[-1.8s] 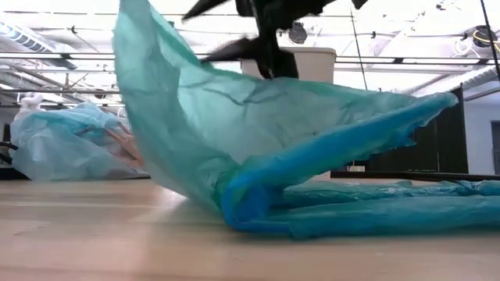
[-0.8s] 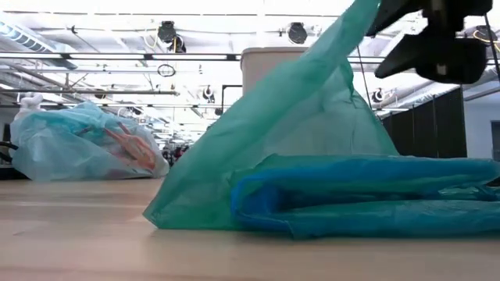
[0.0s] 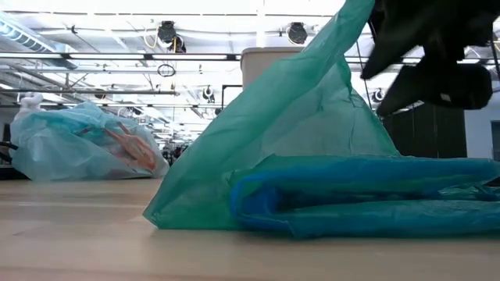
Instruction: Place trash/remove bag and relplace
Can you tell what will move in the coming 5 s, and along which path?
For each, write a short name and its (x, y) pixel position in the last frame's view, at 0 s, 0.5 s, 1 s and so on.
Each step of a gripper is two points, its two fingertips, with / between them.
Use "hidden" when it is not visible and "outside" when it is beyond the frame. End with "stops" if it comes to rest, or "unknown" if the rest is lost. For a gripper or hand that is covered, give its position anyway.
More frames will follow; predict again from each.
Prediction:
empty green trash bag with blue drawstring: (324, 156) (308, 153) (292, 150) (283, 148) (284, 150) (291, 155) stops
robot's right gripper: (362, 82)/(378, 113) (370, 74)/(384, 109) (263, 55)/(273, 84) (224, 64)/(234, 83) (219, 42)/(228, 63) outside/(224, 18) (291, 25)/(300, 48) (370, 95)/(381, 111) (369, 141)/(381, 161) (364, 147)/(375, 165) (364, 146)/(376, 167)

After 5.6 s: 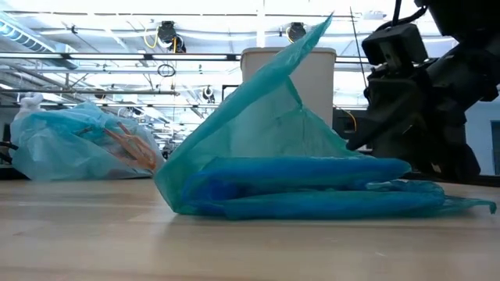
empty green trash bag with blue drawstring: (291, 156) (266, 144) (242, 131) (214, 115) (199, 94) (193, 68) (219, 44) (257, 43) (264, 51) (263, 63) (228, 86)
robot's right gripper: (347, 148)/(360, 170) (339, 143)/(340, 144) outside outside outside outside outside outside outside outside outside

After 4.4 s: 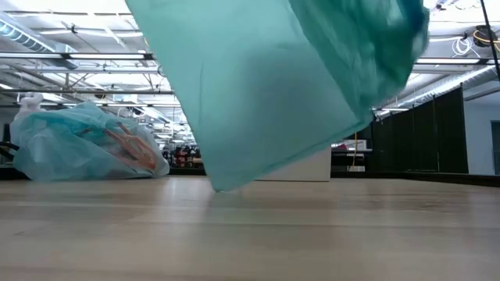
empty green trash bag with blue drawstring: (270, 59) (235, 81) (200, 104) (155, 120) (116, 131) (113, 140) stops

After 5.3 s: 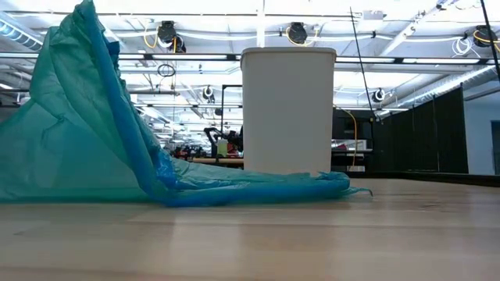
robot's right gripper: outside outside outside outside outside outside outside outside outside outside (284, 41)/(283, 57)

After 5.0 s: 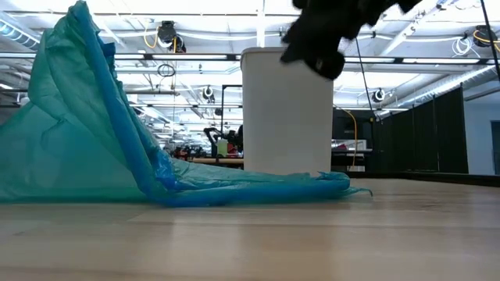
empty green trash bag with blue drawstring: (113, 140) (113, 140) (114, 141) (115, 141) (112, 142) (118, 135) (137, 119) (158, 100) (227, 50) (267, 20) (312, 11)
robot's right gripper: (284, 41)/(283, 57) (252, 113)/(251, 124) (253, 181)/(253, 182) (224, 152)/(224, 153) (234, 172)/(232, 173) (234, 192)/(234, 192) (236, 129)/(236, 129) (256, 8)/(256, 8) outside outside outside

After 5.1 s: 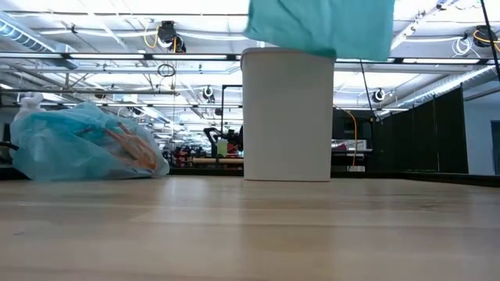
empty green trash bag with blue drawstring: (322, 9) (381, 11) (375, 9) (356, 8) (369, 9) (377, 6) hidden hidden hidden hidden hidden
beige trash bin: (287, 114) (287, 114) (287, 114) (287, 114) (276, 113) (273, 90) (285, 77) (305, 81) (325, 84) stops
robot's left gripper: outside (260, 4)/(265, 0) (266, 29)/(268, 25) (269, 52)/(271, 51) (266, 58)/(267, 58) (261, 9)/(261, 8) outside outside outside outside outside

